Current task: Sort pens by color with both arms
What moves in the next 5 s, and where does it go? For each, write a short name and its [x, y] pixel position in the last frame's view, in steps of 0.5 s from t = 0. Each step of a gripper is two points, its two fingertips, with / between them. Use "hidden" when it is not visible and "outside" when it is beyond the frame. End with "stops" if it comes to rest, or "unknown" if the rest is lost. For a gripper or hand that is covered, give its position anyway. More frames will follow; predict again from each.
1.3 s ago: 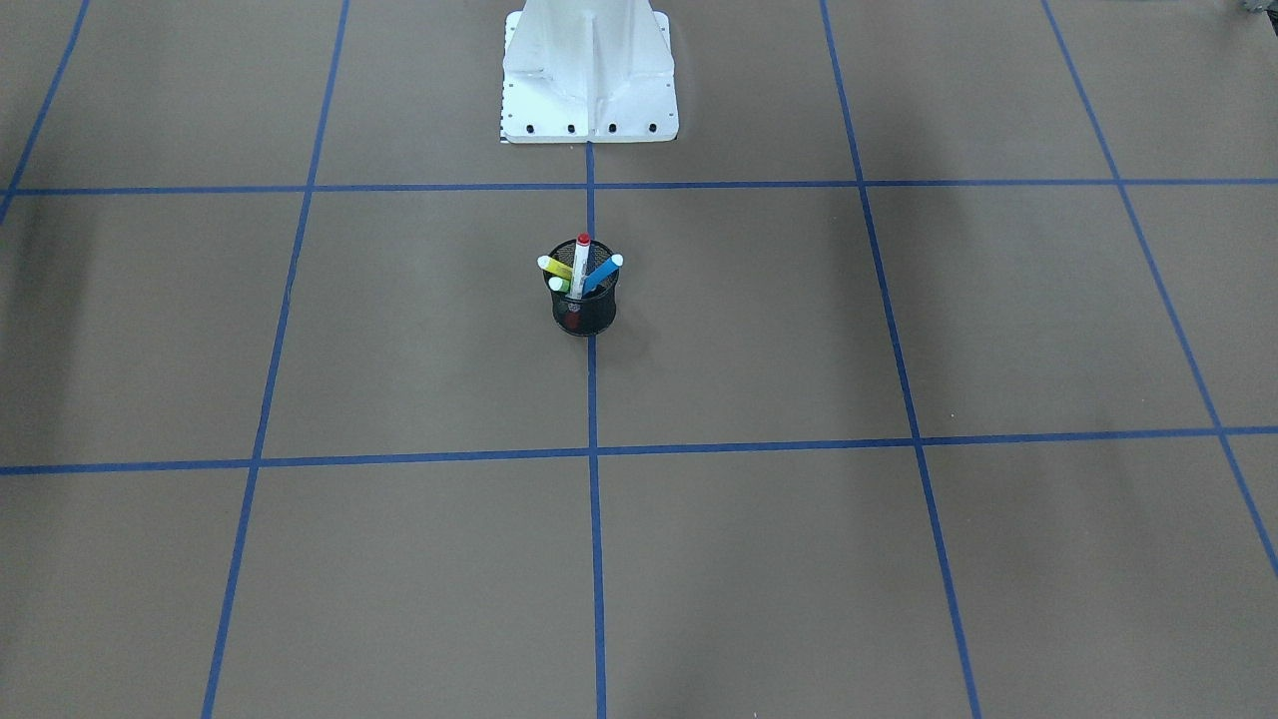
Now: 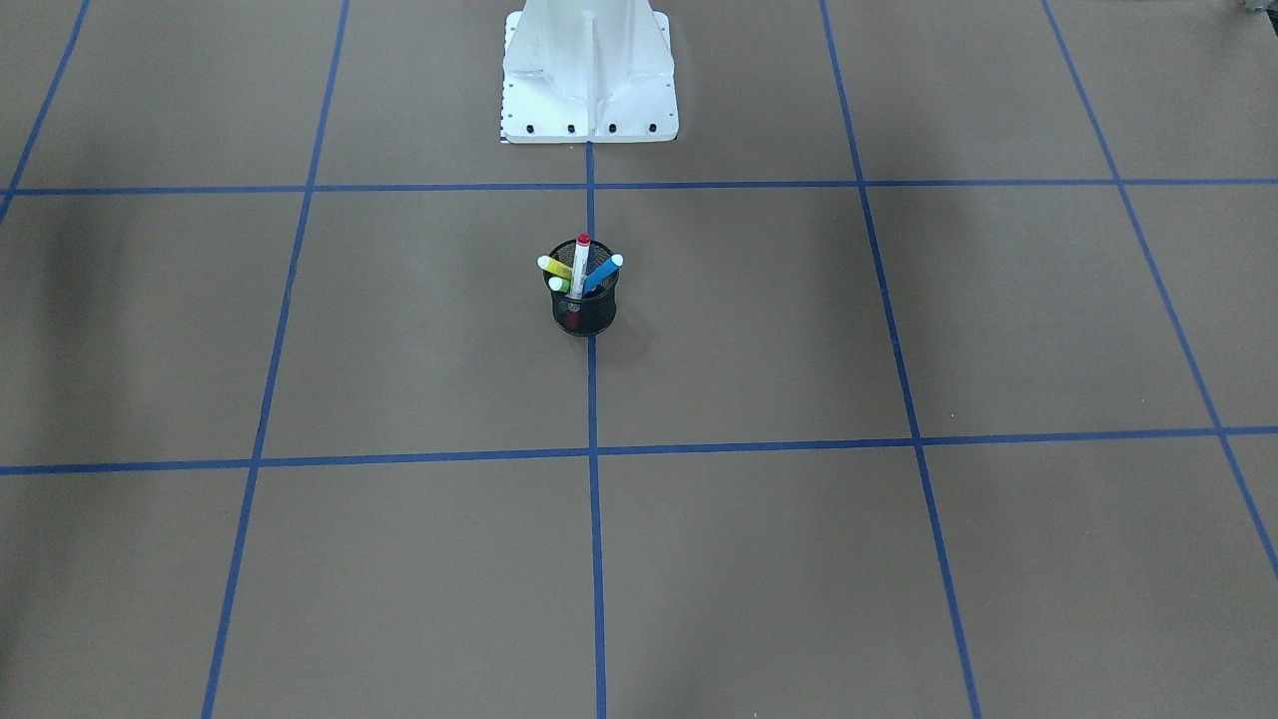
robot's left gripper: outside outside outside/[1205, 237] [1065, 285]/[996, 264] [853, 285]/[784, 272] [725, 271]/[659, 264] [662, 264]/[606, 255] [646, 258]/[604, 251] [632, 268]/[592, 261] [626, 268]/[593, 262] [624, 260]/[593, 254]
robot's right gripper: outside outside outside [114, 349]/[20, 363] [144, 352]/[51, 364] stops

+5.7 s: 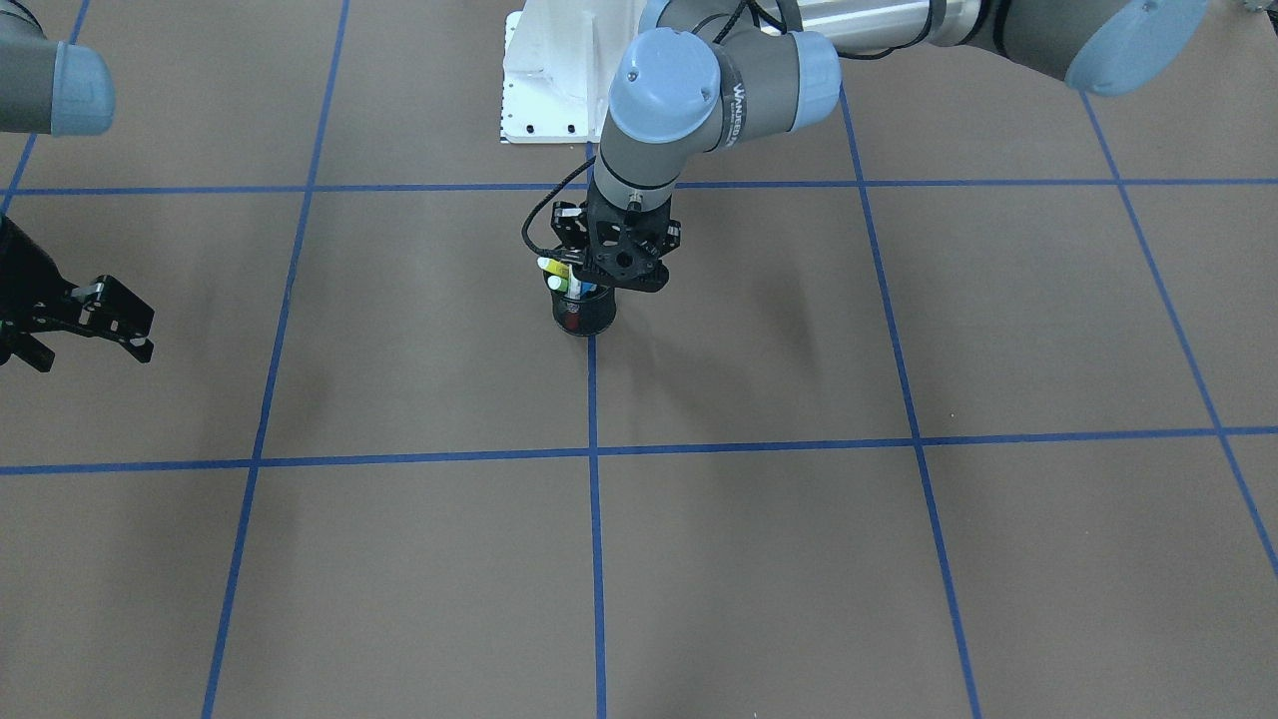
blue pen: [589, 286] [589, 286] [589, 286] [589, 286] [589, 286] [589, 286] [589, 285] [588, 281] [587, 278] [589, 260] [601, 243]
robot's left gripper: [620, 266]/[589, 261] [626, 268]/[597, 263] [625, 263]/[598, 258] [624, 262]/[599, 258] [626, 263]/[600, 259] [627, 265]/[602, 260] [627, 266]/[603, 261] [619, 262]/[605, 260] [612, 254]/[598, 251] [613, 232]/[599, 229] [631, 211]/[616, 208]

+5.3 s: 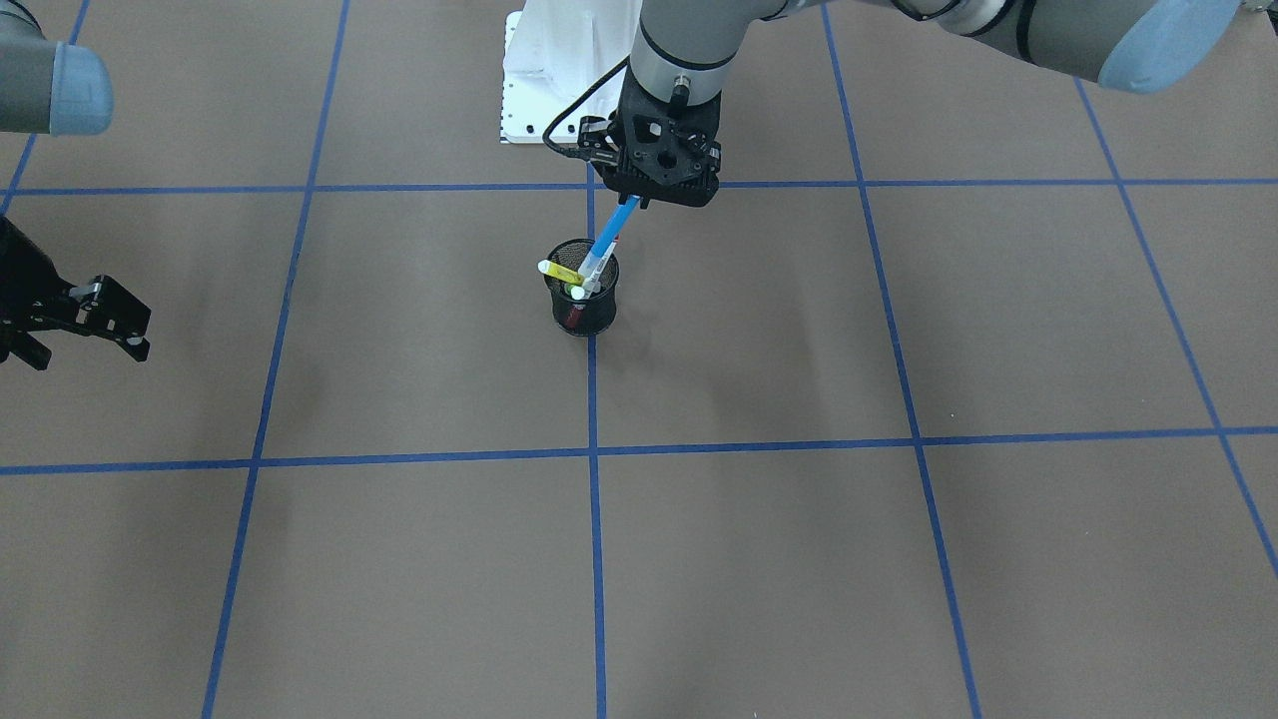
blue pen: [609, 234] [601, 284] [593, 334] [569, 390] [528, 453] [487, 516] [476, 530] [477, 523] stops
robot's left gripper: [641, 202]/[625, 199] [654, 200]/[637, 197] [634, 251]/[617, 250] [593, 365]/[575, 368] [516, 467]/[499, 471] [497, 487]/[481, 490] [488, 467]/[472, 471] [497, 450]/[437, 459] [479, 424]/[392, 428] [519, 393]/[427, 396] [623, 370]/[526, 363]
robot's right gripper: [143, 356]/[52, 364] [144, 356]/[52, 365] [145, 356]/[53, 365] [147, 356]/[55, 366] [147, 355]/[55, 367] [145, 356]/[53, 368] [144, 357]/[51, 368] [144, 357]/[51, 368] [144, 357]/[52, 368] [150, 357]/[57, 369] [186, 360]/[94, 373]

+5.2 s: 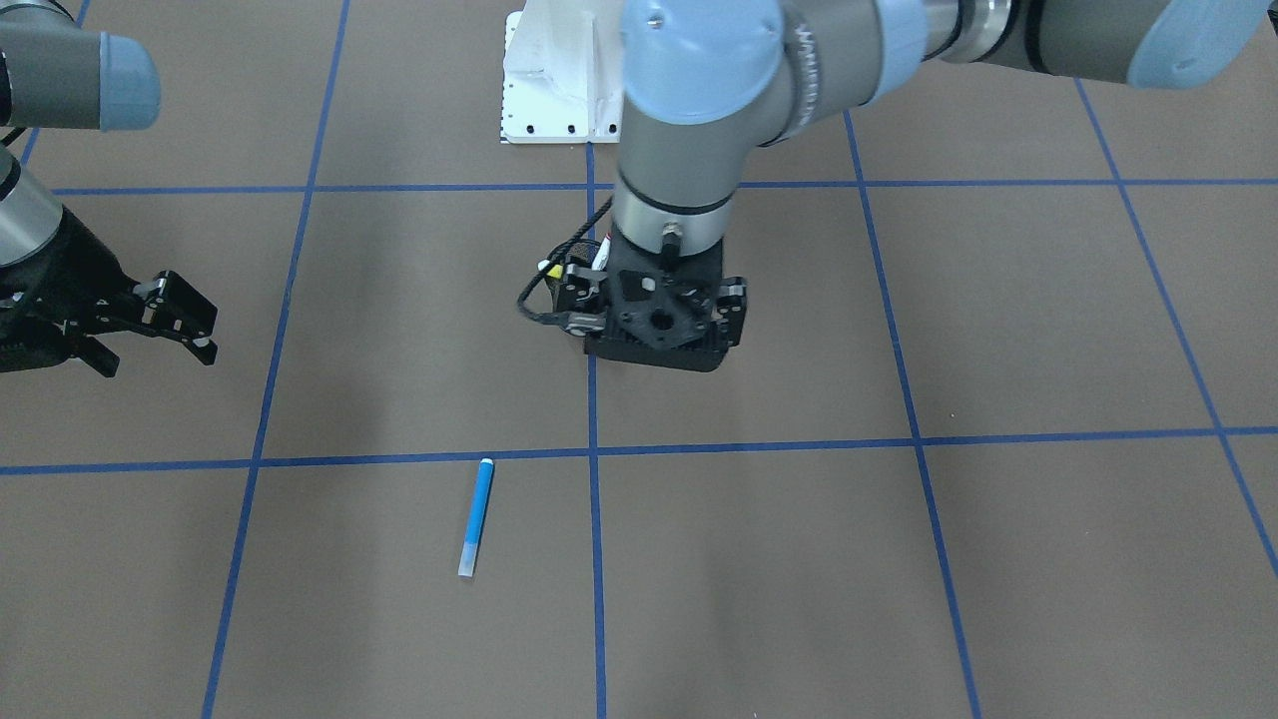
robot's left gripper: [689, 360]/[594, 347] [869, 347]/[778, 322] [960, 336]/[874, 305] [986, 321]/[902, 289] [983, 315]/[900, 282] stops
robot's right gripper: [214, 359]/[123, 370] [346, 332]/[259, 334] [525, 261]/[443, 243] [666, 276]/[590, 244] [662, 275]/[595, 250] [641, 267]/[590, 251] [633, 256]/[592, 244] [625, 255]/[589, 244] [622, 251]/[591, 242] [613, 247]/[600, 243] [606, 235]/[592, 231]

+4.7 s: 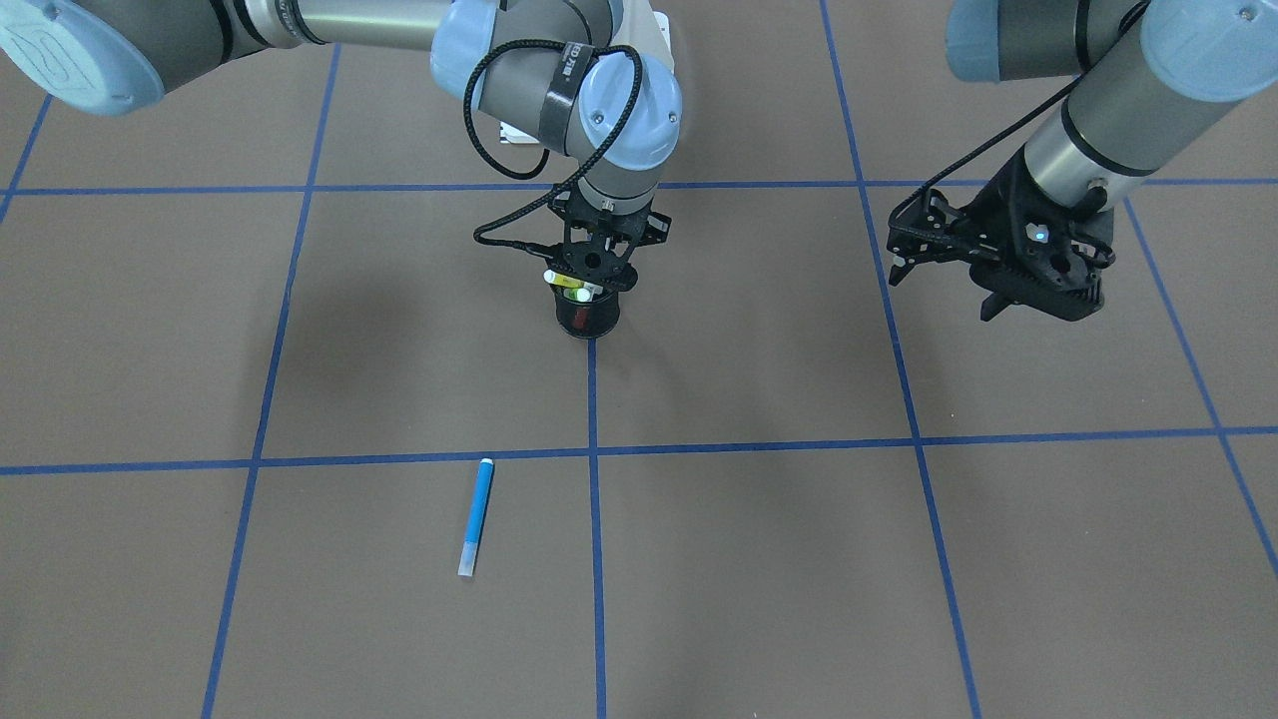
white marker with red cap: [589, 284] [575, 284] [560, 284] [558, 336] [568, 442] [567, 526] [536, 544] stops
robot's right gripper: [611, 243]/[598, 239] [600, 221]/[586, 218] [585, 217]/[570, 213] [563, 258]/[546, 255] [589, 365]/[572, 364] [575, 482]/[560, 483] [542, 506]/[526, 506] [535, 498]/[520, 498] [535, 495]/[520, 495] [570, 485]/[505, 484] [589, 467]/[507, 471]

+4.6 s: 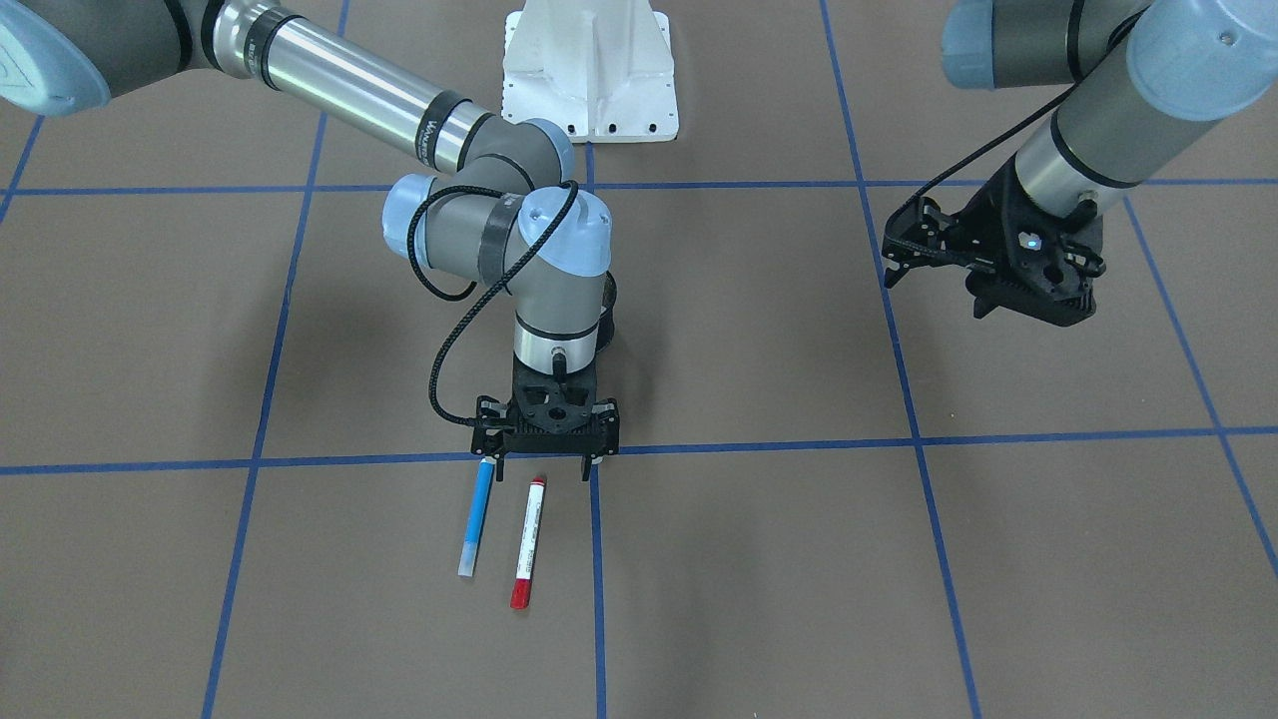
robot's left gripper: [973, 310]/[891, 281] [967, 306]/[884, 279] [901, 296]/[819, 276] [777, 285]/[695, 277] [703, 294]/[621, 293] [627, 312]/[546, 320] [621, 331]/[542, 335] [620, 340]/[543, 339] [607, 323]/[531, 319] [603, 324]/[538, 320] [604, 324]/[543, 321]
robot's right gripper: [579, 479]/[504, 480] [588, 464]/[506, 469] [551, 451]/[461, 458] [461, 468]/[364, 477] [327, 484]/[226, 500] [232, 494]/[126, 514] [189, 496]/[83, 518] [180, 494]/[73, 515] stops

